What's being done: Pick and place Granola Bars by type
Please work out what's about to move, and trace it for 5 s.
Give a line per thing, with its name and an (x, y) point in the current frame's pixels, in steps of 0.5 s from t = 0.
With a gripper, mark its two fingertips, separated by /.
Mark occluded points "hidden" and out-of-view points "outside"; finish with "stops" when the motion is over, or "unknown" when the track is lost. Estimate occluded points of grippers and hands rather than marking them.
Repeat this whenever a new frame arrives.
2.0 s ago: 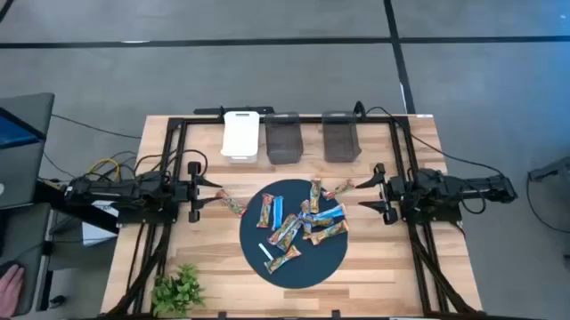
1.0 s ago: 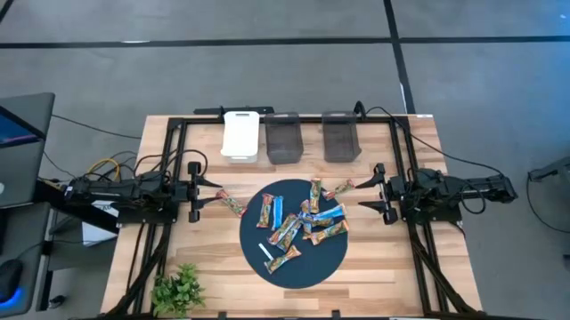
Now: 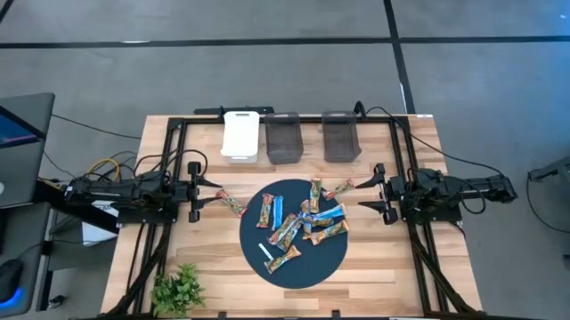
robot's left gripper: (223, 188)/(223, 197) (223, 188)/(223, 197) (223, 188)/(223, 197) (223, 188)/(223, 197) (223, 188)/(223, 197) (223, 188)/(223, 197) (223, 188)/(223, 197) (222, 180)/(223, 189) (218, 209)/(214, 218) (211, 208)/(207, 218) (211, 207)/(208, 217)
robot's right gripper: (358, 203)/(355, 188) (358, 203)/(355, 188) (358, 203)/(355, 188) (358, 203)/(355, 188) (358, 203)/(355, 188) (358, 203)/(355, 188) (358, 203)/(355, 188) (359, 202)/(355, 189) (361, 193)/(358, 180) (367, 201)/(363, 186) (360, 193)/(359, 177)

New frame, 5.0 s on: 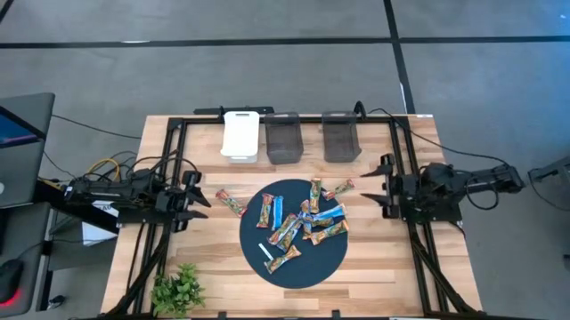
red granola bar: (338, 189) (338, 189) (338, 189) (338, 189) (338, 186) (332, 158) (339, 129) (339, 124) (335, 132) stops
robot's left gripper: (211, 207)/(208, 217) (216, 192)/(216, 202) (216, 190)/(217, 199) (217, 187)/(218, 197) (217, 186)/(218, 196) (217, 186)/(218, 196) (217, 186)/(218, 196) (217, 185)/(218, 195) (218, 183)/(219, 193) (219, 186)/(219, 196) (230, 189)/(229, 198)
robot's right gripper: (360, 193)/(359, 177) (335, 184)/(336, 171) (335, 196)/(334, 184) (339, 192)/(339, 184) (337, 188)/(337, 186) (329, 157)/(330, 155) (338, 127)/(339, 126) (340, 128)/(342, 126) (331, 131)/(337, 124) (316, 186)/(315, 174) (311, 187)/(309, 176)

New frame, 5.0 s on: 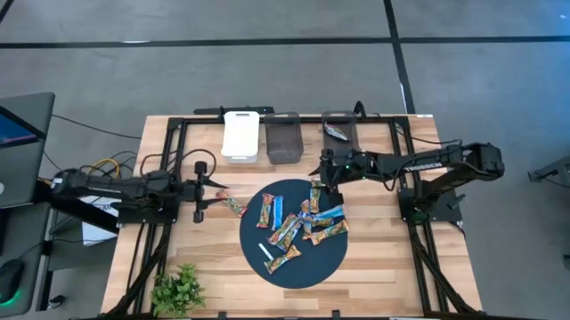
blue granola bar: (277, 212) (277, 212) (277, 212) (277, 212) (277, 212) (277, 212) (282, 211) (285, 210) (287, 207) (288, 183) (281, 150)
robot's left gripper: (230, 189)/(229, 198) (264, 198)/(262, 207) (285, 210)/(281, 218) (285, 200)/(281, 208) (278, 203)/(272, 208) (279, 208)/(273, 214) (286, 205)/(280, 210) (283, 210)/(282, 210) (284, 205)/(284, 205) (290, 190)/(290, 190) (274, 141)/(274, 141)
robot's right gripper: (311, 187)/(309, 176) (312, 178)/(311, 167) (318, 172)/(318, 163) (331, 169)/(333, 160) stops

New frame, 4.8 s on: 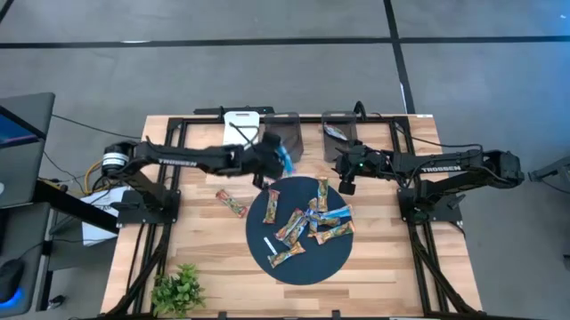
blue granola bar: (284, 156) (275, 140) (271, 128) (285, 133) (288, 140) stops
blue granola bar: (323, 219) (323, 219) (323, 219) (323, 219) (323, 219) (323, 219) (323, 219) (323, 219) (323, 219) (317, 205) (300, 169)
robot's left gripper: (282, 156)/(282, 156) (248, 124)/(248, 125) (274, 129)/(274, 129) (282, 127)/(282, 131) (279, 142)/(277, 152) (271, 201)/(266, 209) (269, 208)/(264, 217) (268, 208)/(263, 216) (268, 207)/(263, 216) (267, 201)/(264, 210) (258, 193)/(256, 203)
robot's right gripper: (332, 168)/(333, 161) (332, 168)/(333, 161) (330, 167)/(331, 160) (330, 167)/(331, 160) (326, 182)/(326, 175) (323, 205)/(321, 198) (325, 211)/(324, 204) (321, 218)/(320, 211) (320, 223)/(319, 216) (313, 218)/(313, 217) (295, 149)/(295, 149)

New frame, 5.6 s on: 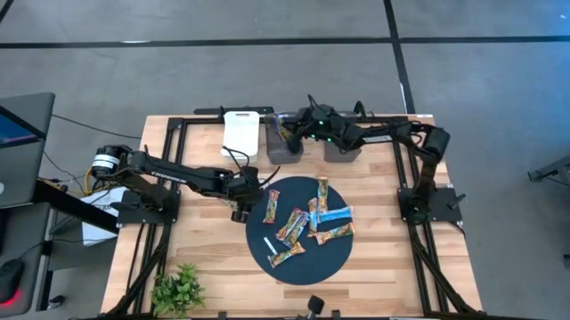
blue granola bar: (281, 127) (275, 135) (273, 140) stops
robot's left gripper: (259, 193)/(257, 203) (259, 194)/(257, 203) (261, 195)/(259, 204) (276, 216)/(270, 224) (277, 206)/(272, 214) (274, 203)/(270, 212) (286, 204)/(281, 213) (304, 210)/(298, 218) (313, 212)/(305, 218) (315, 210)/(309, 215) (311, 208)/(311, 208)
robot's right gripper: (283, 124)/(283, 124) (282, 129)/(286, 121) (313, 166)/(314, 154) (326, 202)/(325, 191) (321, 205)/(320, 196) (314, 212)/(312, 205) (313, 194)/(312, 187) (331, 180)/(332, 174) stops

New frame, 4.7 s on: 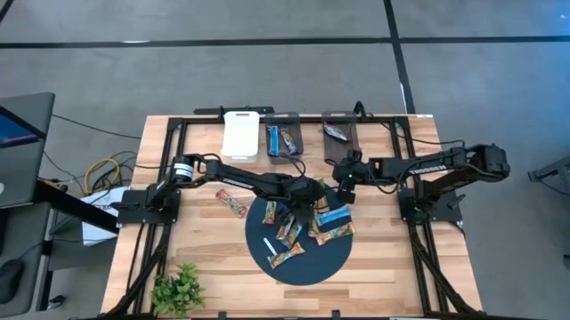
orange granola bar: (313, 220) (313, 213) (297, 185) hidden hidden hidden hidden hidden (242, 134) stops
robot's left gripper: (313, 210)/(310, 212) (309, 204)/(309, 204) (286, 175)/(286, 175) (241, 127)/(241, 127) (235, 125)/(235, 125) (235, 128)/(235, 128) (233, 124)/(233, 129) (240, 128)/(240, 135) (253, 163)/(252, 171) (249, 179)/(249, 187) (249, 177)/(249, 184)
robot's right gripper: (335, 179)/(337, 172) (335, 179)/(336, 172) (335, 179)/(336, 172) (333, 178)/(335, 172) (333, 178)/(334, 172) (332, 179)/(334, 173) (331, 179)/(332, 172) (320, 184)/(320, 176) (305, 200)/(302, 193) (293, 219)/(288, 213) (291, 220)/(286, 214)

